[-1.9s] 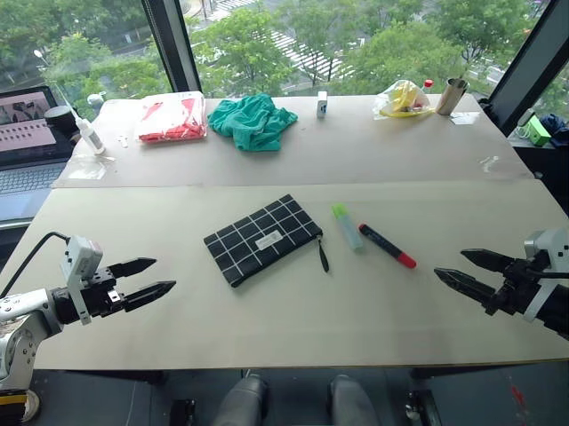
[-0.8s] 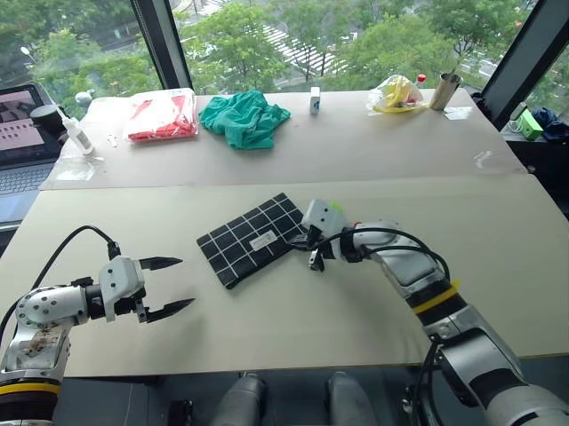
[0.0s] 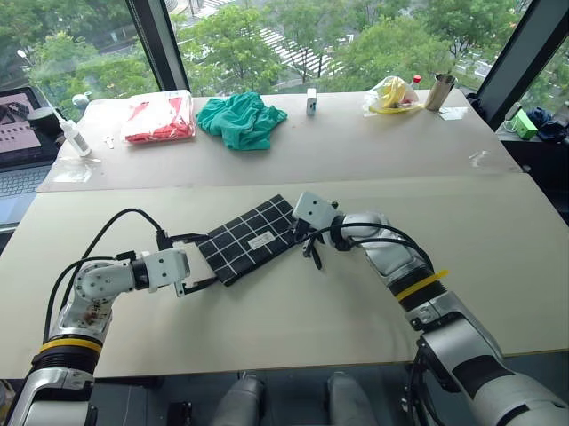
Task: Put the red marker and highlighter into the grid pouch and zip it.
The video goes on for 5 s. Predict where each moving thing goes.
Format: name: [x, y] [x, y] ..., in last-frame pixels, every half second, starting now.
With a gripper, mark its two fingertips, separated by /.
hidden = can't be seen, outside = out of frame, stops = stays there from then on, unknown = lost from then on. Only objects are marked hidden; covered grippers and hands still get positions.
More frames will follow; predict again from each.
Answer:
black grid pouch: [253, 241] [256, 237] [260, 234] [264, 232] [268, 230] [269, 231] [272, 233] [276, 235] [280, 236] [270, 218] [260, 204]
left gripper: [212, 236]/[220, 277] [228, 252]/[229, 267] [231, 252]/[233, 264] [234, 252]/[236, 260] [237, 252]/[239, 257] [240, 251]/[241, 256] [241, 252]/[243, 257] [245, 253]/[247, 259] [248, 254]/[250, 259] [228, 234]/[230, 240] [215, 228]/[218, 234]
right gripper: [286, 231]/[290, 240] [290, 231]/[293, 240] [304, 230]/[298, 243] [318, 230]/[304, 247] [330, 230]/[309, 250] [315, 239]/[307, 246] [290, 253]/[288, 256] [258, 265]/[255, 269] [238, 270]/[236, 274] [293, 241]/[290, 262] [390, 201]/[375, 217]

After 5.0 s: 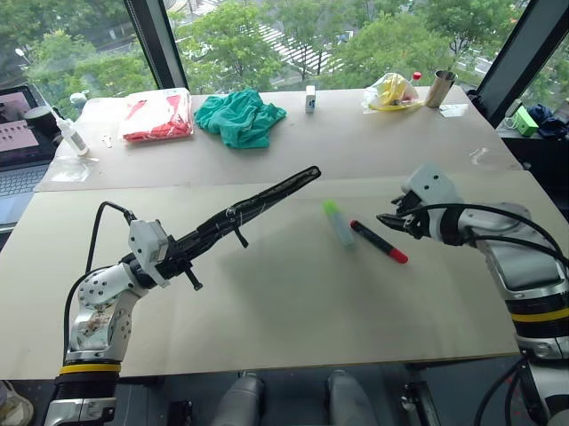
black grid pouch: [260, 204] [261, 220] [262, 236] [261, 246] [265, 247] [269, 247] stops
red and black marker: [380, 242] [379, 228] [378, 214] [373, 192] [357, 213] [342, 234] [337, 243] [343, 238] [346, 235] hidden hidden
left gripper: [215, 228]/[218, 234] [215, 240]/[217, 246] [214, 252]/[216, 258] [214, 261]/[215, 268] [220, 264]/[221, 270] [226, 267]/[227, 273] [227, 269]/[229, 275] [228, 271]/[230, 277] [229, 271]/[230, 277] [230, 272]/[232, 279] [233, 273]/[235, 280]
right gripper: [390, 201]/[375, 217] [387, 204]/[376, 216] [383, 207]/[377, 216] [379, 193]/[376, 203] [364, 210]/[363, 221] [350, 227]/[349, 240] [344, 236]/[344, 248] [350, 233]/[350, 245] [353, 229]/[353, 241] [298, 243]/[299, 254] [271, 243]/[274, 260]

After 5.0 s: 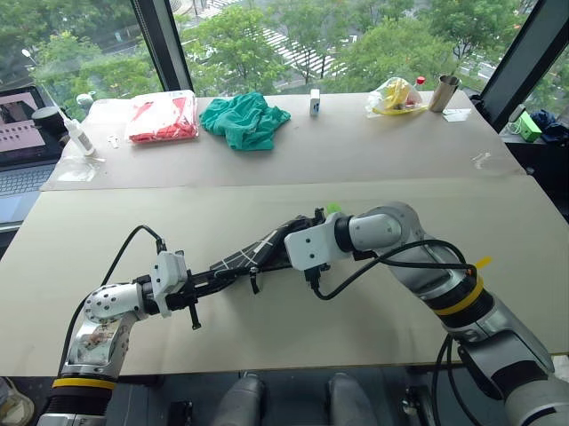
green highlighter: [340, 226] [340, 226] [337, 227] [333, 228] [343, 211] [356, 232] [349, 256] [330, 263] [309, 265] [290, 270] hidden
right gripper: [271, 243]/[274, 260] [344, 190]/[340, 221] [339, 204]/[334, 226] [334, 219]/[329, 231] [345, 208]/[339, 218] [360, 223]/[358, 241] [353, 247]/[353, 265] [332, 252]/[333, 269] [309, 254]/[310, 270] [291, 254]/[294, 273] [302, 232]/[303, 266]

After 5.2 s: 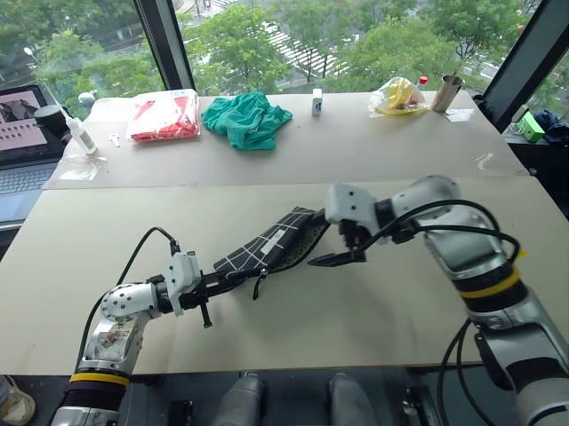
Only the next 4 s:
black grid pouch: [275, 243] [290, 239] [303, 241] [306, 241] [307, 244] [309, 248] [296, 252] [285, 259] [276, 264]
left gripper: [244, 273]/[245, 280] [257, 261]/[259, 267] [269, 260]/[271, 266] [271, 260]/[273, 266] [267, 261]/[269, 267] [264, 262]/[266, 268] [243, 266]/[244, 283] [220, 272]/[221, 302] [184, 269]/[192, 305]
right gripper: [307, 223]/[307, 263] [332, 255]/[323, 285] [291, 264]/[281, 282] [292, 273]/[287, 279] [334, 267]/[331, 273] [377, 260]/[374, 266] [379, 250]/[374, 264] [386, 247]/[378, 268] [400, 246]/[389, 271]

